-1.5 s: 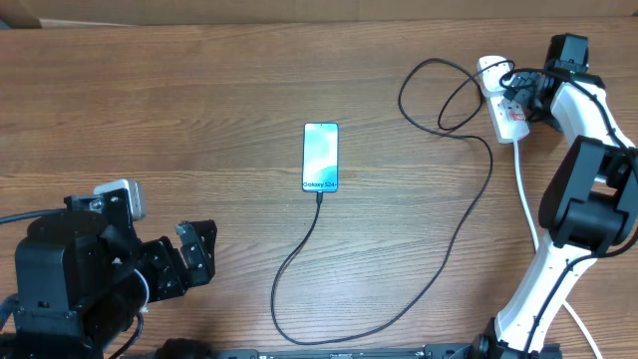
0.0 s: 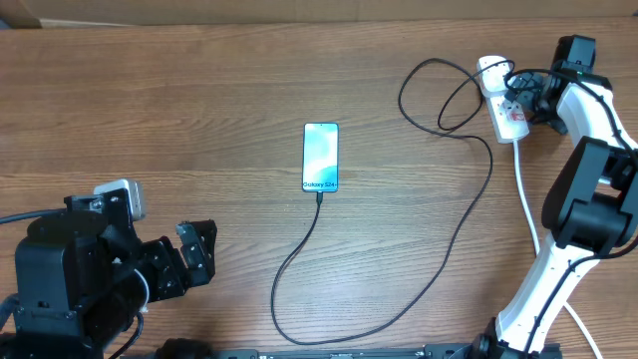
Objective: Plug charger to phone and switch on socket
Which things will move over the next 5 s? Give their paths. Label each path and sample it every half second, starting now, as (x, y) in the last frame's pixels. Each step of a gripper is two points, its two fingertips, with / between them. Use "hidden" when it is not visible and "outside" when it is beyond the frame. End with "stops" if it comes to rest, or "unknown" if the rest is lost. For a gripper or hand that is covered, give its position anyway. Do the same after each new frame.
robot's right gripper: (516, 94)/(553, 116) (516, 94)/(553, 116) (515, 94)/(552, 117) (513, 96)/(551, 118) (542, 53)/(587, 79) (564, 84)/(614, 123) (562, 140)/(615, 181) (543, 200)/(596, 241) (542, 201)/(596, 241) (542, 202)/(596, 242) (511, 190)/(568, 214)

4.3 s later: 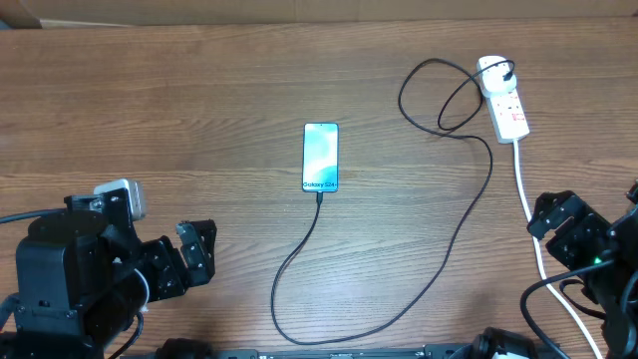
robot's right gripper: (542, 201)/(596, 241) (528, 190)/(585, 222) (487, 206)/(545, 216) (464, 213)/(520, 208) (452, 207)/(507, 195) (445, 205)/(500, 189) (440, 206)/(496, 187) (436, 210)/(489, 193) (451, 203)/(505, 197) stops

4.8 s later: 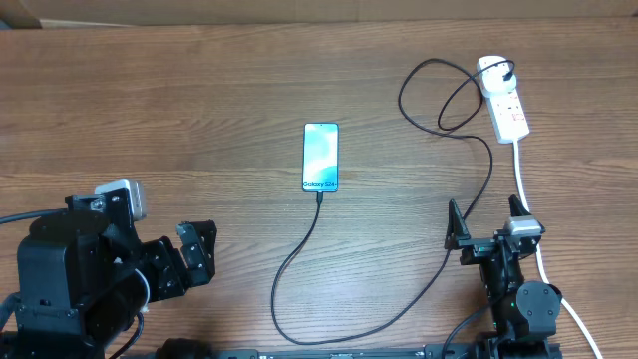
robot's left gripper: (146, 247)/(210, 230) (146, 247)/(210, 230) (146, 247)/(210, 230) (146, 252)/(210, 235) (169, 213)/(232, 220) (192, 180)/(251, 207) (184, 199)/(242, 215) (176, 201)/(234, 213) (159, 207)/(215, 207) (160, 208)/(214, 205) (162, 214)/(216, 210)

